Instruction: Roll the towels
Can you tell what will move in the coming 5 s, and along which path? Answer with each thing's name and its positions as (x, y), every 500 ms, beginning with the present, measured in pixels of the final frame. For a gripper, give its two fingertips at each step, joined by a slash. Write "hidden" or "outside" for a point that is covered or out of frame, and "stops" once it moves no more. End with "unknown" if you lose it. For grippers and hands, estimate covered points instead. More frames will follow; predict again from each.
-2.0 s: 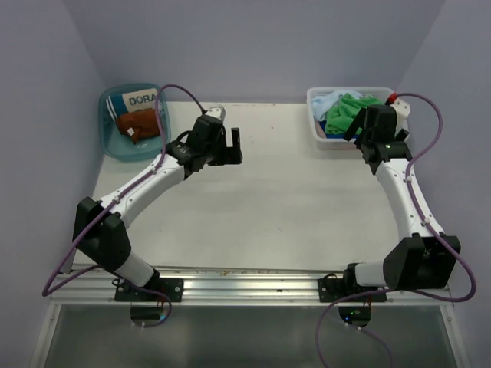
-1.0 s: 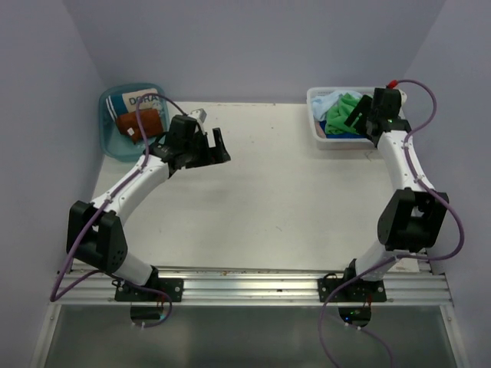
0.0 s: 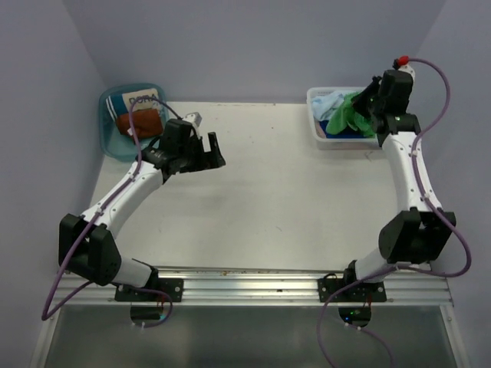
green towel: (351, 115) (289, 139) (246, 187) (248, 192) (249, 193) (254, 160) (258, 163) (259, 191) stops
robot's left gripper: (200, 166)/(224, 163) (191, 157)/(216, 152) (176, 155)/(201, 148) (218, 190)/(235, 189) (228, 182)/(228, 182) (214, 141)/(214, 141) (188, 103)/(188, 103) (176, 175)/(196, 168) (188, 226)/(202, 223) (195, 239)/(206, 235) (189, 219)/(189, 219)
robot's right gripper: (354, 100)/(354, 100) (297, 91)/(297, 91) (272, 167)/(287, 166) (273, 202)/(292, 201) (271, 204)/(282, 204) (288, 156)/(288, 156) (314, 123)/(314, 123) (293, 211)/(311, 209) (313, 201)/(329, 206) (308, 196)/(323, 201) (322, 207)/(333, 213)

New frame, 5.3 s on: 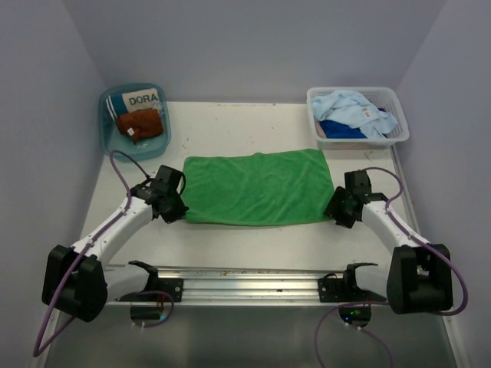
green towel: (259, 189) (259, 188) (265, 165) (267, 160) (265, 172) (258, 199) (259, 207) (259, 200) (259, 207) (259, 214) (259, 215)
robot's left gripper: (183, 216)/(183, 216) (182, 216)/(182, 216) (188, 166)/(188, 166) (174, 129)/(174, 129) (143, 136)/(143, 136) (126, 153)/(126, 153) (179, 170)/(179, 170) (177, 165)/(177, 165) (178, 210)/(178, 210) (178, 219)/(178, 219) (178, 220)/(178, 220)
robot's right gripper: (325, 216)/(336, 222) (328, 213)/(330, 214) (343, 159)/(343, 159) (365, 127)/(365, 127) (379, 152)/(379, 152) (389, 181)/(389, 181) (345, 179)/(345, 179) (338, 170)/(338, 170) (340, 211)/(340, 211) (338, 227)/(338, 227) (338, 228)/(338, 228)

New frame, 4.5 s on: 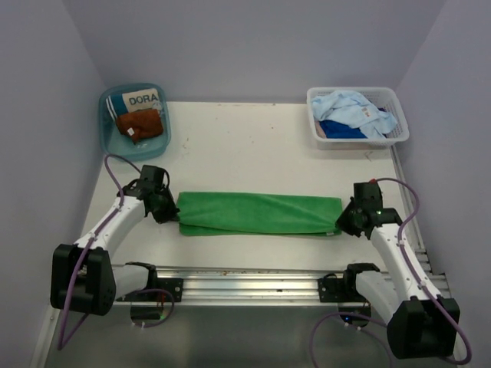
green towel: (259, 214) (259, 215) (259, 217) (259, 217) (259, 217) (255, 215) (249, 213) (246, 212) (254, 211) (257, 209) (252, 210)
robot's left gripper: (178, 219)/(178, 219) (178, 220)/(178, 220) (179, 228)/(181, 227) (183, 202)/(193, 197) (192, 214)/(201, 210) (185, 209)/(194, 203) (177, 201)/(186, 196) (175, 198)/(184, 193) (200, 207)/(209, 203) (209, 201)/(219, 198) (189, 210)/(195, 208)
robot's right gripper: (338, 226)/(338, 226) (338, 228)/(338, 228) (338, 228)/(340, 229) (340, 216)/(342, 217) (334, 215)/(335, 216) (331, 214)/(333, 215) (324, 206)/(336, 211) (325, 216)/(325, 216) (344, 197)/(344, 197) (293, 183)/(293, 183) (263, 189)/(263, 189)

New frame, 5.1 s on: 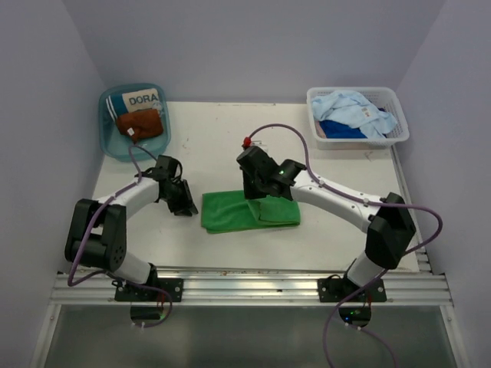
green towel: (250, 210) (246, 212) (243, 212) (240, 212) stops
robot's left gripper: (192, 214)/(197, 212) (199, 215)/(203, 213) (199, 215)/(204, 213) (200, 215)/(204, 213) (200, 215)/(204, 213) (197, 216)/(201, 214) (195, 197)/(201, 195) (205, 210)/(210, 209) (210, 201)/(214, 200) (225, 177)/(231, 177) (212, 187)/(212, 187)
robot's right gripper: (247, 193)/(247, 193) (222, 205)/(222, 205) (214, 209)/(214, 209) (207, 207)/(207, 207) (208, 206)/(208, 206) (203, 204)/(214, 201) (260, 184)/(262, 184) (270, 192)/(271, 192) (277, 202)/(277, 202) (271, 228)/(271, 228) (266, 222)/(266, 222)

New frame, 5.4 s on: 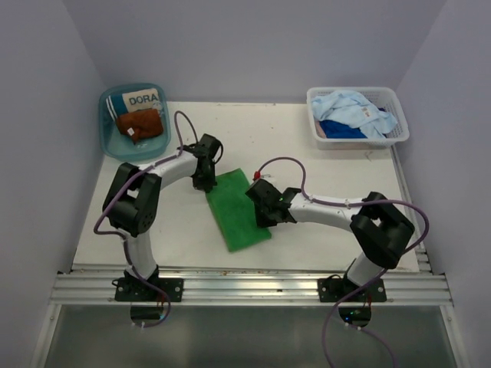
green towel: (237, 210) (242, 204) (242, 204) (242, 204) (242, 204) (242, 204) (242, 204) (242, 205) (242, 203) (240, 195) (242, 194)
robot's left gripper: (208, 190)/(208, 190) (219, 175)/(220, 175) (217, 196)/(222, 196) (226, 234)/(229, 233) (218, 230)/(230, 230) (219, 240)/(227, 239) (221, 242)/(227, 241) (223, 243)/(225, 243) (225, 236)/(225, 236) (223, 217)/(223, 217) (222, 206)/(222, 206)
robot's right gripper: (261, 224)/(261, 224) (265, 224)/(265, 224) (261, 226)/(262, 226) (263, 234)/(263, 234) (263, 232)/(271, 232) (260, 238)/(268, 237) (261, 237)/(269, 237) (262, 241)/(266, 241) (264, 234)/(264, 234) (259, 215)/(259, 215) (259, 203)/(259, 203)

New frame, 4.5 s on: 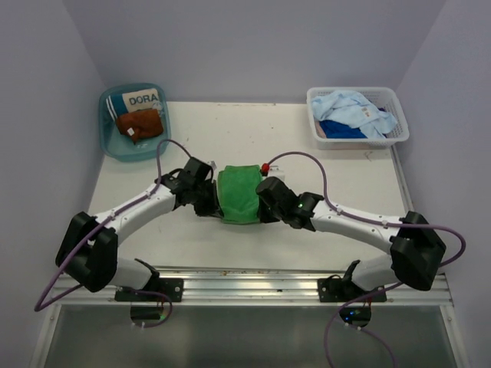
green towel: (240, 195) (242, 194) (242, 193) (242, 193) (242, 193) (247, 204) (248, 207) (249, 207) (247, 209) (245, 211) (245, 214)
robot's left gripper: (222, 215)/(222, 215) (222, 206)/(222, 206) (216, 192)/(221, 190) (230, 201)/(233, 201) (232, 203)/(234, 203) (234, 199)/(236, 199) (235, 188)/(238, 187) (214, 176)/(217, 175) (206, 193)/(212, 191) (206, 207)/(225, 201) (217, 212)/(232, 209)
robot's right gripper: (259, 213)/(259, 213) (260, 203)/(260, 203) (258, 198)/(261, 198) (256, 192)/(258, 191) (256, 200)/(257, 200) (246, 219)/(246, 219) (241, 219)/(246, 217) (227, 227)/(239, 218) (236, 225)/(236, 225) (235, 230)/(235, 230) (235, 231)/(235, 230)

